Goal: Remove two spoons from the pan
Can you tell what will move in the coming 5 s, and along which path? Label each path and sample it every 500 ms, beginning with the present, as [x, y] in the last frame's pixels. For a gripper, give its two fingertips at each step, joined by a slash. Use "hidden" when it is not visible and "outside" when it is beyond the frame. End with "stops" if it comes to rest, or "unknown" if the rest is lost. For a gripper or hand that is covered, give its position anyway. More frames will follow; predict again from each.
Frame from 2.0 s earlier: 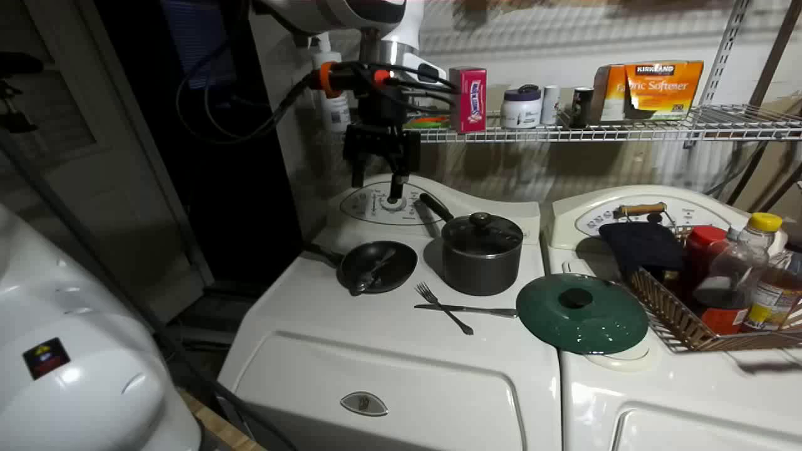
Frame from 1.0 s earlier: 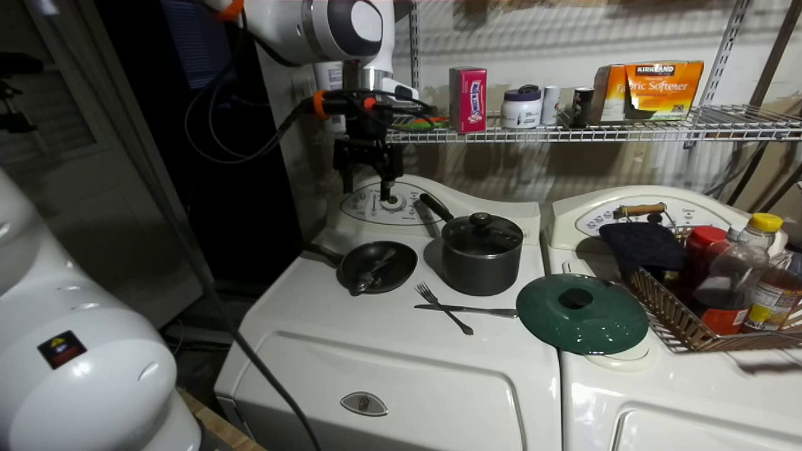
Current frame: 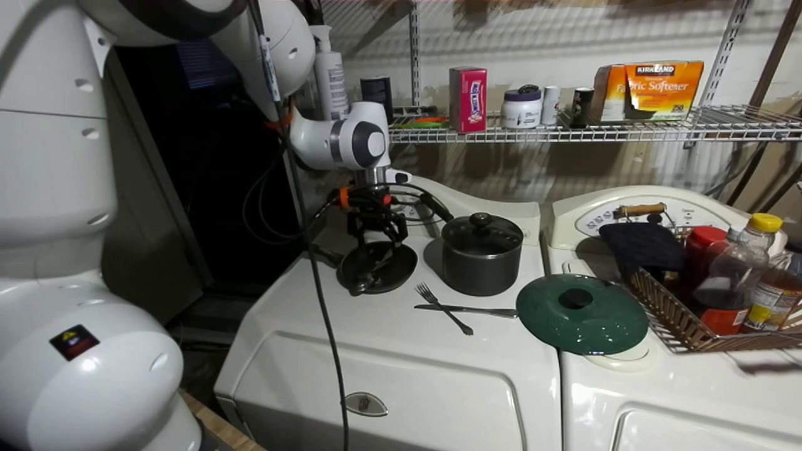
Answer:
metal spoon: [367, 278] [367, 278] [366, 278] [365, 276] [364, 275] [366, 271] [367, 269] [379, 272] stops
gripper: [395, 254]/[365, 250] [395, 254]/[365, 250] [394, 269]/[366, 263] [385, 274]/[369, 269] [377, 270]/[372, 268] [377, 269]/[373, 268] [377, 263]/[373, 262] [374, 261]/[373, 261] [375, 269]/[370, 268] [386, 264]/[364, 262] [396, 263]/[373, 261]

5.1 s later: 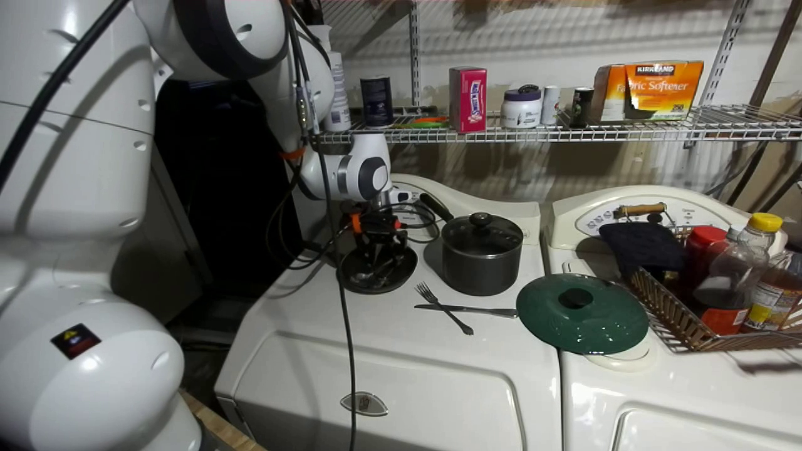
metal spoon: [375, 271] [373, 270] [370, 269] [367, 267] [364, 265] [363, 259] [368, 258] [385, 275] [400, 289] [411, 291] [419, 292]
metal spoon: [385, 274] [382, 274] [379, 273] [374, 271] [369, 267] [368, 262] [373, 260] [389, 278] [404, 291] [415, 293] [423, 294]
gripper: [395, 264]/[374, 263] [390, 264]/[369, 263] [381, 264]/[360, 263] [375, 265]/[363, 264] [371, 263]/[368, 263] [372, 255]/[369, 255] [376, 252]/[372, 252] [399, 266]/[395, 266] [426, 276]/[422, 277] [430, 287]/[427, 287] [434, 290]/[430, 291]

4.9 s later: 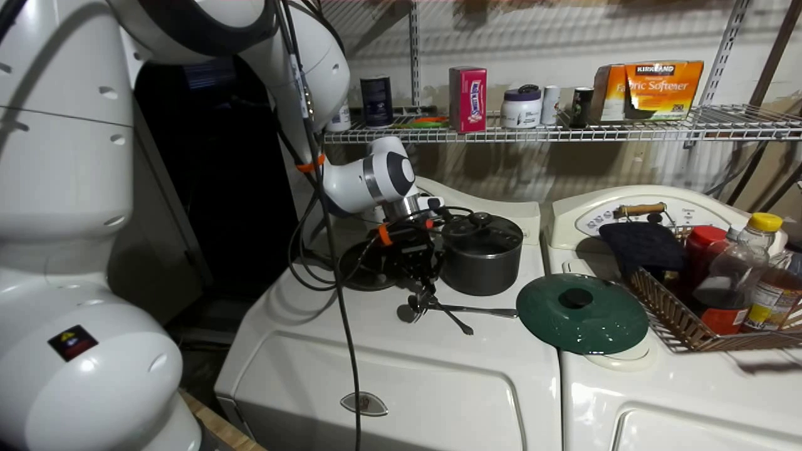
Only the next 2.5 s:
gripper: [433, 292]/[429, 292] [434, 285]/[431, 285] [436, 285]/[432, 286] [442, 285]/[429, 288] [445, 273]/[416, 279] [425, 261]/[395, 264]

